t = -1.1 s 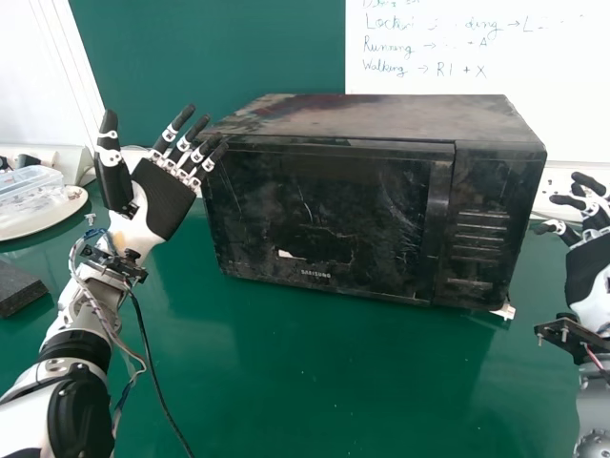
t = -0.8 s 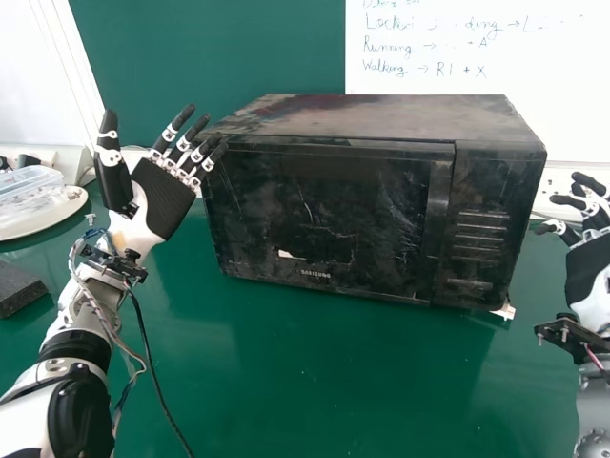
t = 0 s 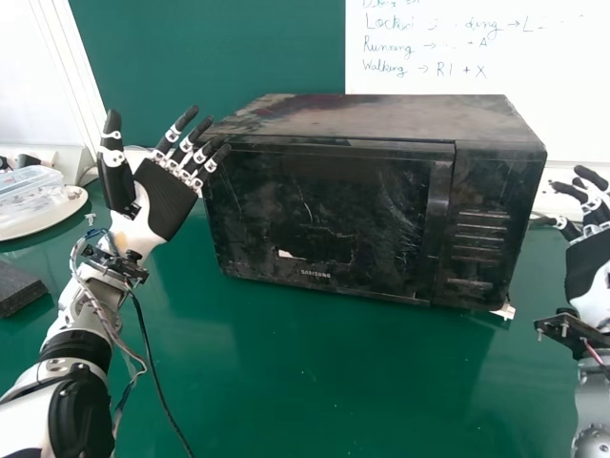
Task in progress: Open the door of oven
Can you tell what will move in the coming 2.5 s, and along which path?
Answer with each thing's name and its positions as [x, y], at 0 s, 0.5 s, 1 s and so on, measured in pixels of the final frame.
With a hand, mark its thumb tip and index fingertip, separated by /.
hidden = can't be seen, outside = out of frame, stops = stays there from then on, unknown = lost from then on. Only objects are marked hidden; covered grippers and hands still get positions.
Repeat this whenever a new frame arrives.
left robot hand: [113, 112]/[195, 108] [108, 111]/[199, 104] [114, 111]/[209, 104] [148, 108]/[244, 107] [181, 105]/[280, 110] [201, 103]/[301, 112]
right robot hand: [608, 203]/[577, 169] [608, 243]/[591, 193] [608, 258]/[594, 201] [608, 275]/[590, 217] [608, 291]/[587, 232] [608, 302]/[585, 241]

